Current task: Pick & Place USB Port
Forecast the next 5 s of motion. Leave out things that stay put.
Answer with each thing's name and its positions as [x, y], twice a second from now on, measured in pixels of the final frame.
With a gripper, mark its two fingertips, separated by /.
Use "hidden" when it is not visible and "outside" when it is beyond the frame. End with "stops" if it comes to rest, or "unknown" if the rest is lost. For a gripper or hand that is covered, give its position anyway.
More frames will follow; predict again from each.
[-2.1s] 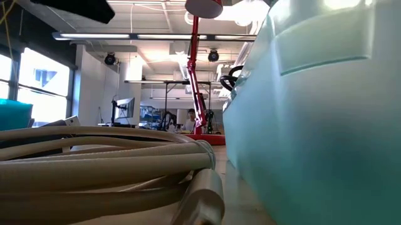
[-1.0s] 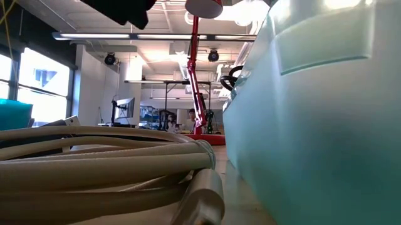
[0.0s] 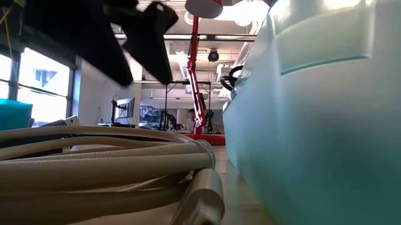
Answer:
coiled white cable: [100, 176] [100, 166] [100, 155] [132, 55] [139, 1] [138, 1] [137, 2] [134, 2] stops
black USB cable: [36, 142] [36, 146] [36, 149] stops
robot's left gripper: [169, 82]/[134, 85] [163, 146]/[132, 158] [161, 151]/[159, 152] [181, 48]/[181, 48] outside outside outside outside stops

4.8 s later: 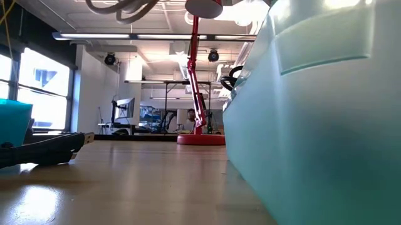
coiled white cable: [128, 2] [141, 5] [174, 13] [200, 7] hidden hidden hidden hidden hidden [147, 16] [107, 4]
robot's left gripper: outside outside outside outside outside outside outside outside outside [155, 27]/[155, 28] outside

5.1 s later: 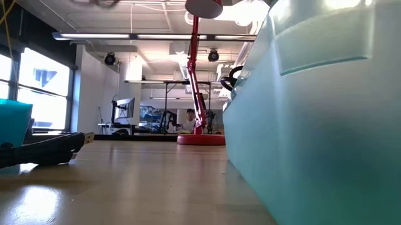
robot's left gripper: outside outside outside outside outside outside outside [53, 32]/[44, 31] [70, 25]/[66, 19] [39, 85]/[35, 84] [97, 102]/[97, 100]
robot's right gripper: outside [276, 7]/[270, 13] [293, 28]/[285, 33] [292, 22]/[284, 29] [292, 22]/[284, 29] [292, 21]/[283, 28] [292, 17]/[283, 26] [293, 17]/[284, 26] [294, 17]/[285, 26] outside/[310, 13] outside/[331, 0]

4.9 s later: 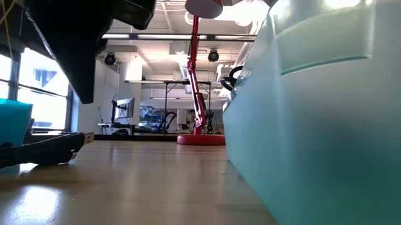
robot's left gripper: [90, 102]/[89, 101] [145, 88]/[149, 83] [163, 77]/[169, 68] [174, 72]/[179, 64] [164, 77]/[167, 70] [135, 85]/[136, 77] [98, 101]/[102, 97] [94, 103]/[103, 94] [103, 103]/[113, 95] [110, 101]/[93, 95] [90, 103]/[80, 92]
robot's right gripper: outside/[331, 1] outside/[324, 1] outside/[320, 1] outside outside outside outside outside outside/[318, 0] outside/[324, 5] outside/[323, 8]

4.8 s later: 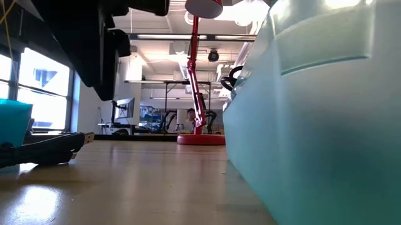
black USB cable: [39, 151] [39, 151] [39, 151] [39, 151] [39, 151] [38, 152] [38, 152] [38, 152] [38, 152] [35, 149] [64, 115]
robot's left gripper: [109, 99]/[96, 87] [78, 106]/[66, 101] [54, 104]/[55, 105] [47, 103]/[50, 95] [30, 141]/[33, 142] [39, 165]/[47, 174] [35, 160]/[39, 166] [45, 115]/[48, 117] [29, 137]/[30, 143] [18, 167]/[17, 176] [54, 151]/[53, 152]
robot's right gripper: outside/[324, 8] outside/[323, 8] outside/[338, 7] outside/[391, 6] outside outside outside outside outside outside outside

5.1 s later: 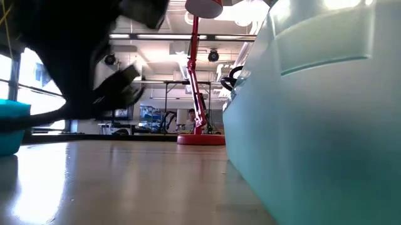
robot's left gripper: [83, 123]/[83, 124] outside outside outside outside outside outside outside outside outside outside
robot's right gripper: outside outside outside outside outside outside outside outside outside outside outside/[392, 72]

